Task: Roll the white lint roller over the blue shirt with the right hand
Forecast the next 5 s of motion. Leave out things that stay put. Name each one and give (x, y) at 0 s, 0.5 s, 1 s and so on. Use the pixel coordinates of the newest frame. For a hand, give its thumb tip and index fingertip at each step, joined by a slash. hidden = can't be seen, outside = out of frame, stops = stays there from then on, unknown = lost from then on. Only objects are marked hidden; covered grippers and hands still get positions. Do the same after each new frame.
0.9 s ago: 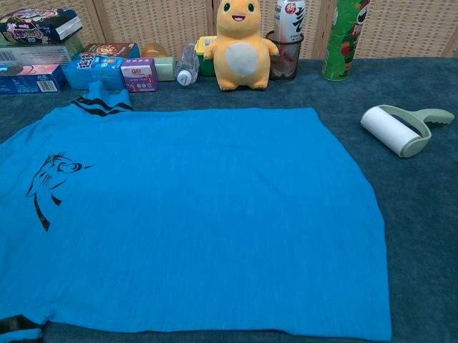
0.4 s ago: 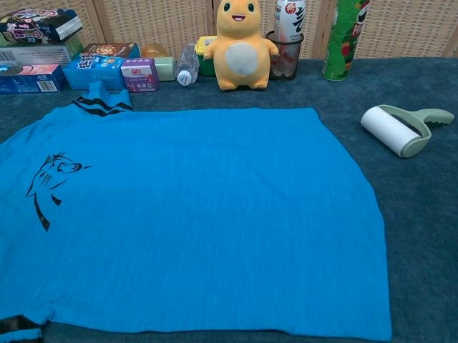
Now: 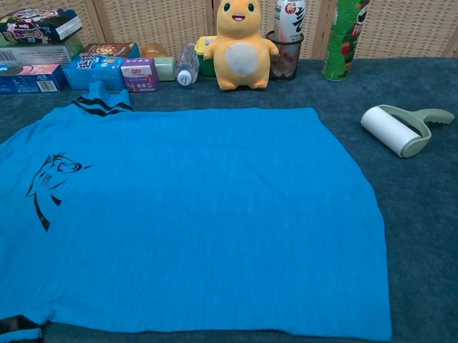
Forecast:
white lint roller with green handle: (404, 128) (404, 128) (400, 127) (402, 129) (389, 95) (350, 97) (311, 115) (265, 151) (266, 152) (316, 145) (325, 148)
right robot hand: outside (434, 134)/(401, 102) (434, 132)/(399, 107) (432, 138)/(401, 114) (416, 106)/(385, 80) (376, 101)/(343, 76) (341, 116)/(308, 90) (296, 147)/(265, 123) (304, 149)/(273, 127) (356, 138)/(322, 120) (364, 138)/(330, 121)

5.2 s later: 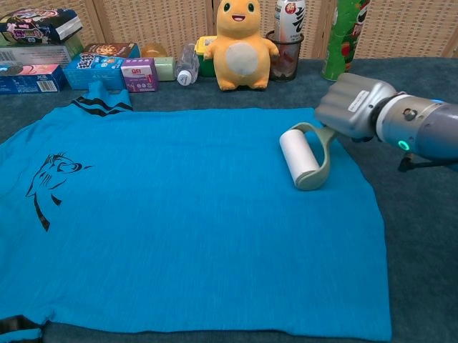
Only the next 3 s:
white lint roller with green handle: (318, 152) (266, 164) (270, 165) (325, 150) (358, 128) (397, 118) (425, 123)
right robot hand: (356, 141)/(323, 124) (297, 152)/(267, 139) (302, 152)/(272, 139) (357, 137)/(324, 126) (392, 116)/(358, 103) (431, 108)/(394, 89) (457, 101)/(406, 83)

